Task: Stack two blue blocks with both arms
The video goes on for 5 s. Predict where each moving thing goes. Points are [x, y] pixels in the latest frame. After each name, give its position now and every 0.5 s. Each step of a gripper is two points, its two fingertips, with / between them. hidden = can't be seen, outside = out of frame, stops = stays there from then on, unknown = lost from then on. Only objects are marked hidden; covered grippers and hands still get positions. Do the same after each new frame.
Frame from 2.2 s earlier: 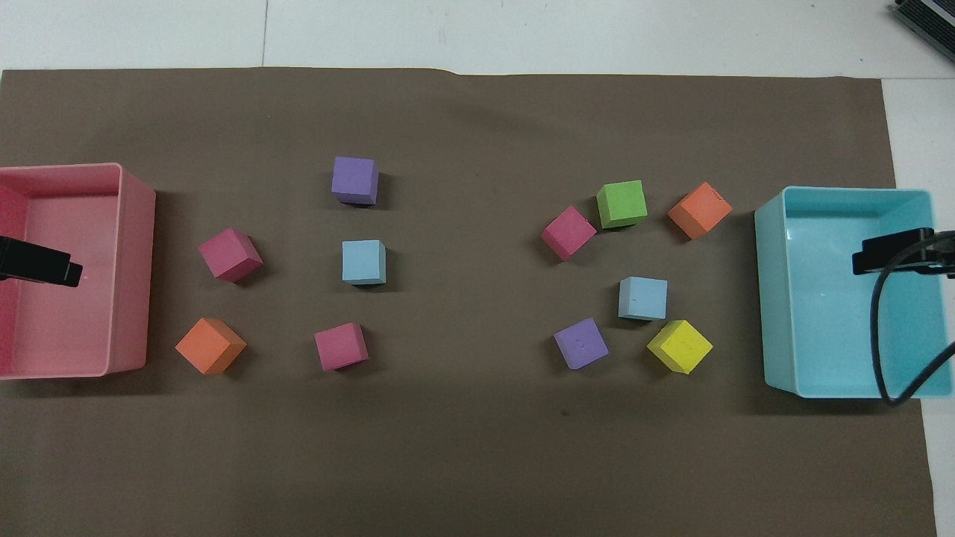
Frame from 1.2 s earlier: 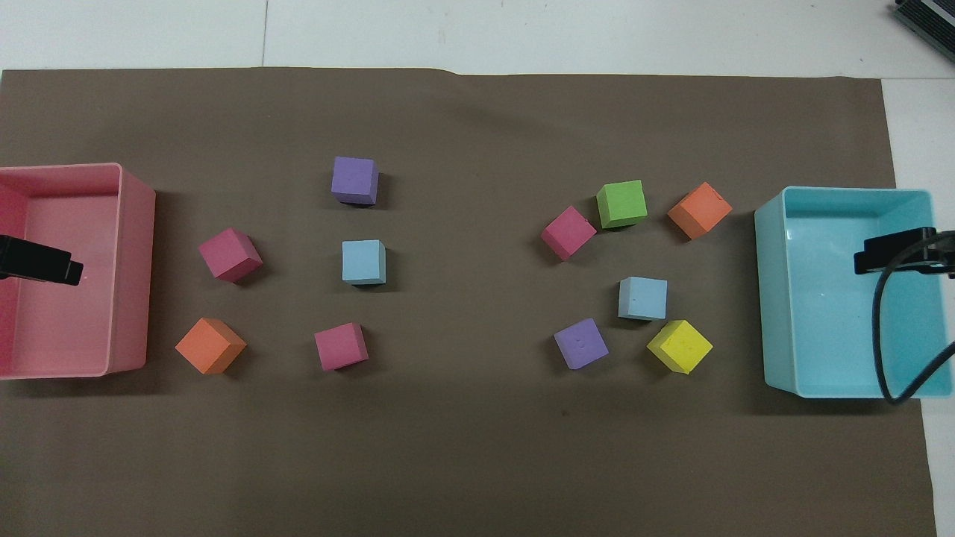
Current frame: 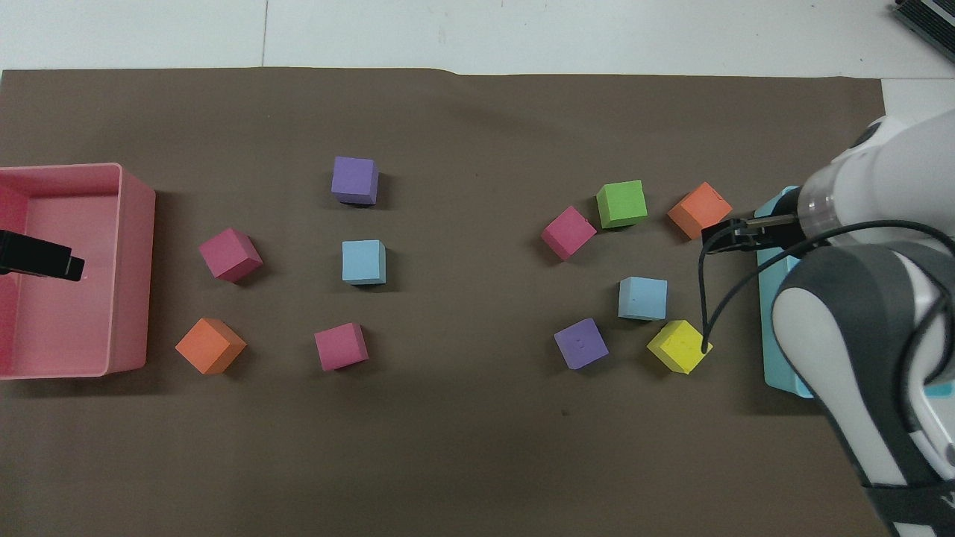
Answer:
light blue block: [643, 298] [643, 298] [643, 298] [643, 298] [644, 298] [646, 296] [645, 280] [633, 257] [591, 252] [546, 255] hidden
robot's right gripper: [751, 241]/[686, 245] [694, 270]/[637, 271] [684, 292]/[630, 290] [672, 309]/[621, 306] [669, 310]/[621, 307] [660, 307]/[629, 304] [668, 285]/[636, 283] [653, 270]/[619, 270] [591, 260]/[556, 261] [535, 286]/[502, 286] [508, 297]/[475, 296]

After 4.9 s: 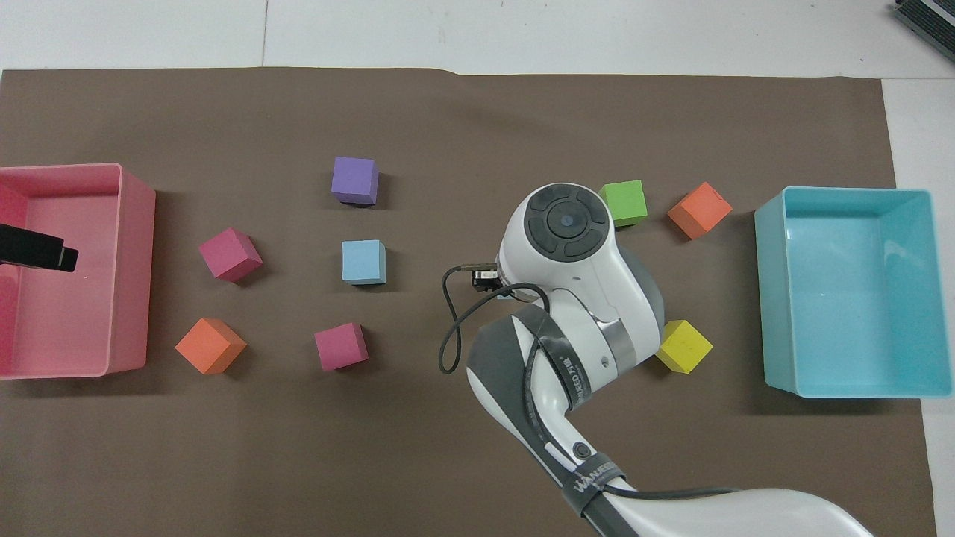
robot's left gripper: [62, 261]/outside [61, 263]/outside [77, 257]/outside [176, 242]/[98, 235] [246, 239]/[175, 234] [293, 232]/[229, 228] [349, 237]/[290, 236] [376, 238]/[321, 238] [390, 250]/[336, 251] [391, 260]/[339, 261] [392, 262]/[340, 263]
robot's right gripper: [514, 295]/[481, 294] [498, 298]/[466, 297] [490, 307]/[459, 307] [491, 310]/[461, 309] [492, 312]/[459, 311] [503, 300]/[448, 297] [573, 280]/[513, 279] [590, 289]/[539, 288] [575, 293]/[534, 287] [542, 299]/[530, 297] [523, 302]/[522, 302]

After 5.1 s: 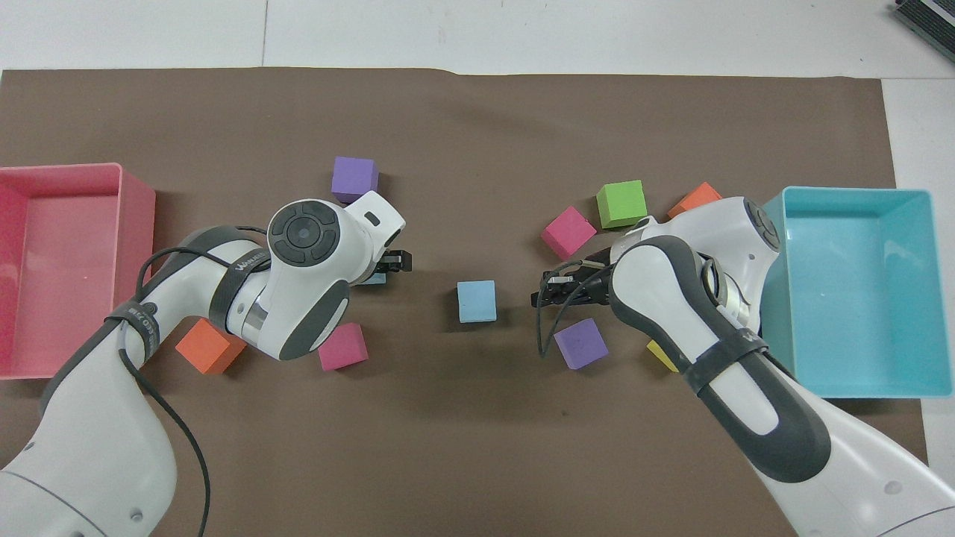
light blue block: [364, 263] [364, 263] [367, 257] [391, 254] [436, 274] hidden hidden hidden hidden hidden hidden
robot's left gripper: [392, 262]/[340, 263] [384, 262]/[351, 263] [383, 255]/[351, 256] [412, 254]/[377, 258] [453, 276]/[419, 283] [460, 279]/[425, 286] [476, 284]/[441, 290] [487, 294]/[453, 298] [492, 291]/[458, 295] stops

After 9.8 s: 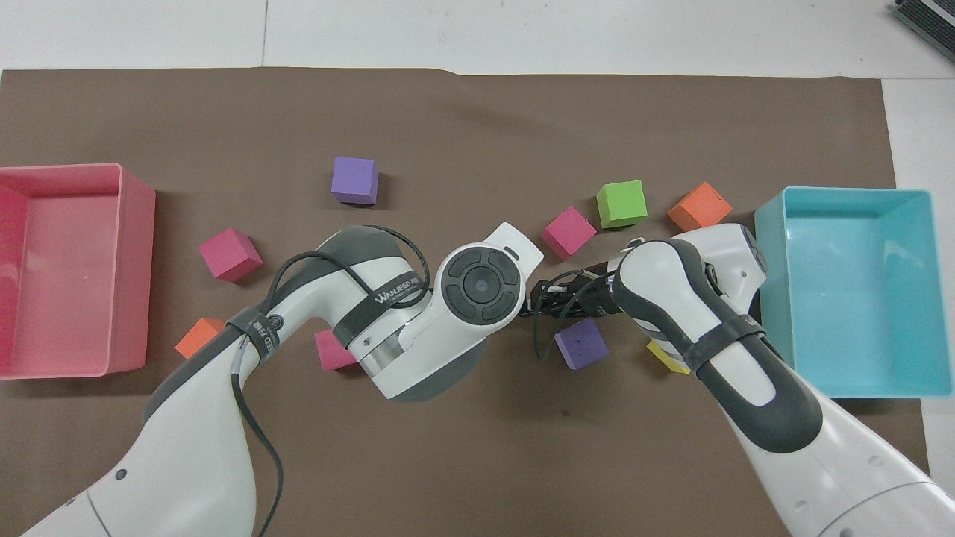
robot's left gripper: [487, 294]/[453, 296] [488, 296]/[454, 298] [499, 296]/[443, 300] [497, 295]/[439, 299] [447, 290]/[382, 291] [345, 247]/[275, 248] [192, 235]/[112, 231] [69, 256]/outside [56, 291]/outside [81, 281]/outside [69, 277]/outside
robot's right gripper: [519, 312]/[519, 311] [519, 312]/[519, 311] [519, 312]/[519, 311] [519, 312]/[519, 311] [518, 311]/[518, 310] [529, 297]/[528, 297] [593, 278]/[564, 278] [681, 247]/[622, 257] [811, 233]/[740, 238] [893, 240]/[811, 243] [938, 262]/[849, 264]

